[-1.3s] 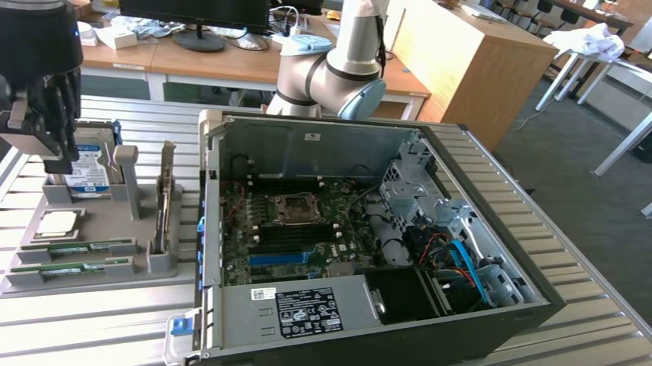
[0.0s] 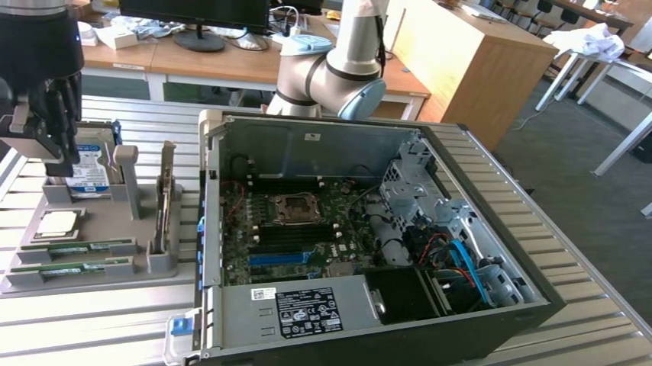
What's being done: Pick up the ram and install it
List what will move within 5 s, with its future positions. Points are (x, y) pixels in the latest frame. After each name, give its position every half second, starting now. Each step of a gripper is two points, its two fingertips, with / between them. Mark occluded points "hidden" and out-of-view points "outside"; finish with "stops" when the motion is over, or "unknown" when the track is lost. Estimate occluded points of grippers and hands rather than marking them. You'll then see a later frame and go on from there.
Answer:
black two-finger gripper: (59, 176)/(68, 163) (60, 178)/(69, 165) (61, 180)/(70, 167) (61, 182)/(70, 169) (62, 185)/(71, 171) (63, 186)/(71, 173) (64, 187)/(72, 174) (65, 189)/(73, 176) (66, 193)/(74, 179) (67, 196)/(75, 182) (68, 200)/(76, 186)

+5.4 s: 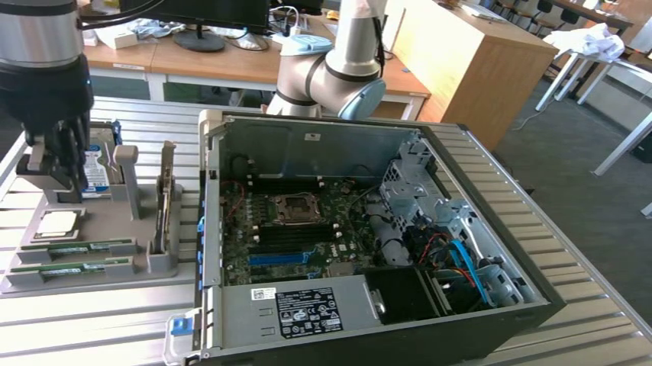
black two-finger gripper: (69, 202)/(76, 188) (70, 205)/(77, 191) (71, 207)/(78, 193) (73, 210)/(80, 196) (74, 213)/(81, 199) (74, 216)/(81, 201) (76, 218)/(83, 204) stops

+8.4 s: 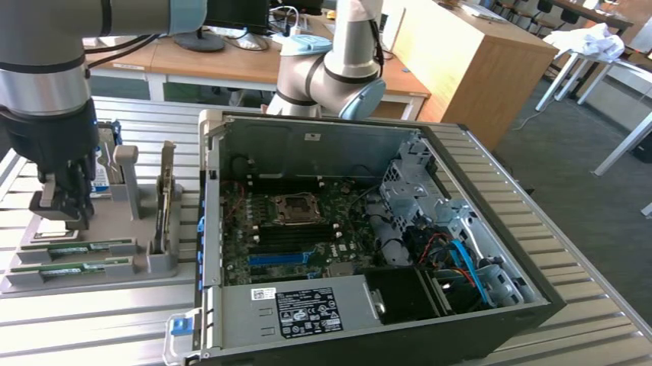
black two-finger gripper: (77, 229)/(84, 215) (78, 230)/(84, 216) (78, 232)/(85, 218) (79, 233)/(85, 219) (79, 235)/(86, 221) (79, 236)/(86, 222) (80, 237)/(86, 223) (81, 239)/(87, 225) stops

